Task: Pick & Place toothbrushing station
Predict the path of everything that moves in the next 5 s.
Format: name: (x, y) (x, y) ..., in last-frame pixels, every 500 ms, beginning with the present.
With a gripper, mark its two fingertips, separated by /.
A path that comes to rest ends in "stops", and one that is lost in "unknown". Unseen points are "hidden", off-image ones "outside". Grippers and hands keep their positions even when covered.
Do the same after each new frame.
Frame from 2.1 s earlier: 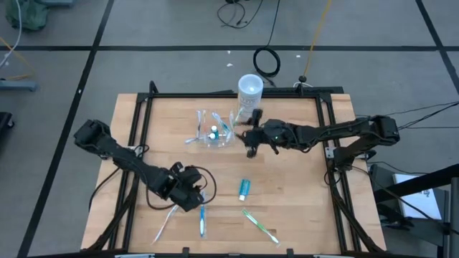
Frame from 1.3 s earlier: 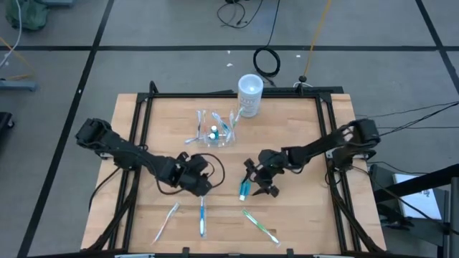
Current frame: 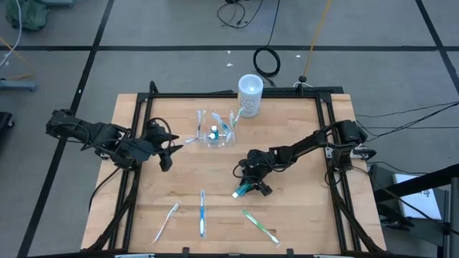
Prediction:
teal toothpaste tube: (242, 190) (236, 174) (229, 157) (227, 146) (227, 138) (227, 137) (227, 137) (227, 137) (224, 137) (220, 136) (216, 136)
robot's left gripper: (180, 137)/(184, 145) (180, 137)/(183, 145) (186, 141)/(190, 149) (203, 131)/(210, 138) (212, 129)/(218, 135) (215, 135)/(221, 141) (217, 135)/(222, 141) (219, 137)/(221, 141) (219, 137)/(221, 141) (217, 139)/(219, 142) (207, 136)/(209, 140)
robot's right gripper: (246, 191)/(242, 185) (243, 185)/(239, 178) (231, 168)/(228, 161) (227, 144)/(227, 138) (228, 140)/(229, 134) (227, 139)/(228, 132) (227, 138)/(228, 131) (227, 139)/(228, 132) (227, 140)/(228, 132) (235, 156)/(236, 145) (248, 157)/(249, 145)

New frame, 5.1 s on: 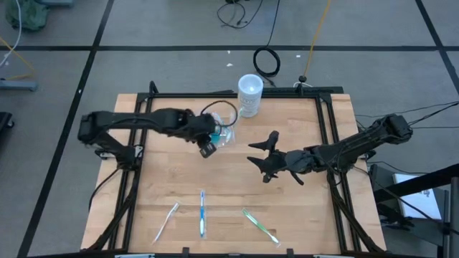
robot's left gripper: (207, 135)/(210, 139) (209, 130)/(212, 133) (214, 130)/(217, 134) (216, 127)/(220, 133) (207, 136)/(209, 140) (186, 177)/(187, 183) (173, 207)/(176, 211) (172, 209)/(174, 213) (175, 213)/(177, 217) (175, 214)/(176, 219) (175, 213)/(175, 214)
robot's right gripper: (248, 157)/(249, 145) (248, 157)/(249, 145) (248, 157)/(249, 146) (248, 157)/(249, 146) (248, 157)/(249, 146) (248, 157)/(249, 146) (248, 157)/(249, 146) (248, 157)/(249, 146) (248, 156)/(249, 145) (247, 150)/(249, 139) (247, 143)/(250, 133)

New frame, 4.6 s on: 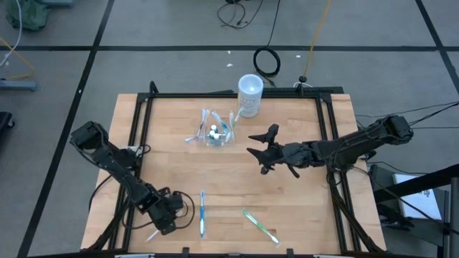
white toothbrush: (164, 225) hidden hidden (205, 124) (199, 124) stops
robot's left gripper: (174, 214)/(174, 219) (178, 211)/(178, 212) (203, 151)/(204, 152) (214, 119)/(214, 119) (200, 118)/(200, 118) (203, 123)/(204, 124) (194, 117)/(196, 118) (196, 118)/(202, 122) (193, 120)/(200, 126) (215, 167)/(214, 179) (222, 189)/(218, 198)

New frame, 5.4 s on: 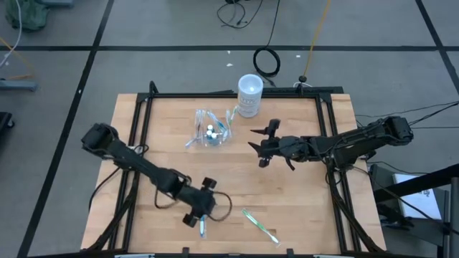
green toothbrush: (261, 226) (261, 226) (261, 226) (261, 226) (261, 227) (262, 227) (261, 222) (258, 212) (254, 202) (252, 196) hidden
robot's left gripper: (215, 205)/(211, 213) (206, 203)/(210, 209) (204, 200)/(208, 204) (210, 193)/(213, 199) (210, 193)/(213, 199) (210, 193)/(213, 199) (210, 192)/(212, 199) (212, 191)/(214, 197) (236, 196)/(236, 204) (245, 187)/(245, 198) (244, 191)/(244, 195)
robot's right gripper: (248, 141)/(251, 130) (245, 156)/(246, 144) (247, 167)/(246, 156) (257, 196)/(253, 185) (262, 234)/(258, 222) (266, 232)/(266, 221) (264, 224)/(264, 222) (259, 207)/(259, 207) (256, 194)/(256, 194) stops

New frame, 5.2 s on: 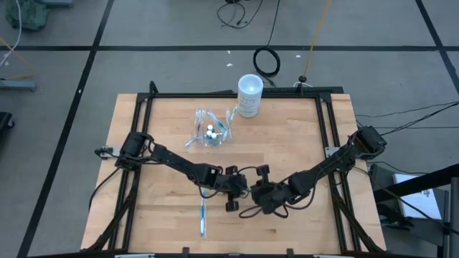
green toothbrush: hidden hidden hidden (211, 153) (214, 158) (219, 161) (223, 161) (223, 160) (224, 152) (226, 137) (225, 131)
robot's left gripper: (244, 193)/(244, 194) (238, 178)/(238, 179) (220, 152)/(220, 153) (212, 159)/(212, 160) (214, 162)/(214, 163) (221, 164)/(221, 165) (225, 165)/(225, 166) (226, 162)/(226, 164) (224, 155)/(225, 164) (224, 158)/(224, 169) (224, 163)/(223, 174)
robot's right gripper: (251, 188)/(251, 188) (248, 185)/(247, 182) (254, 174)/(255, 170) (246, 160)/(246, 156) (235, 163)/(234, 153) (222, 160)/(222, 149) (223, 161)/(222, 155) (222, 157)/(222, 157) (223, 149)/(223, 149) (227, 126)/(228, 125) (229, 116)/(229, 115)

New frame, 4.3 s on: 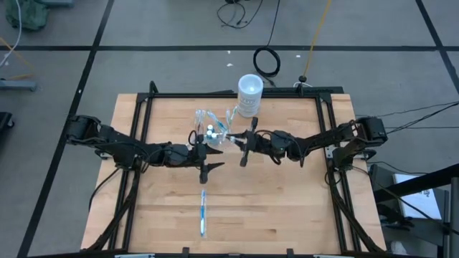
green toothbrush: (226, 140) (225, 133) (224, 127) stops
robot's left gripper: (223, 153)/(224, 164) (224, 163)/(223, 174) (224, 163)/(223, 174) (224, 160)/(223, 171) (224, 159)/(224, 170) (224, 159)/(223, 170) (224, 159)/(223, 170) (224, 159)/(224, 169) (223, 162)/(223, 172) (213, 181)/(214, 192) (199, 196)/(205, 202)
robot's right gripper: (226, 136)/(226, 135) (229, 118)/(229, 117) (223, 120)/(223, 120) (223, 119)/(223, 119) (224, 121)/(225, 118) (224, 125)/(225, 123) (226, 123)/(226, 123) (228, 127)/(228, 127) (228, 130)/(229, 127) (235, 133)/(237, 128) (240, 142)/(241, 138)

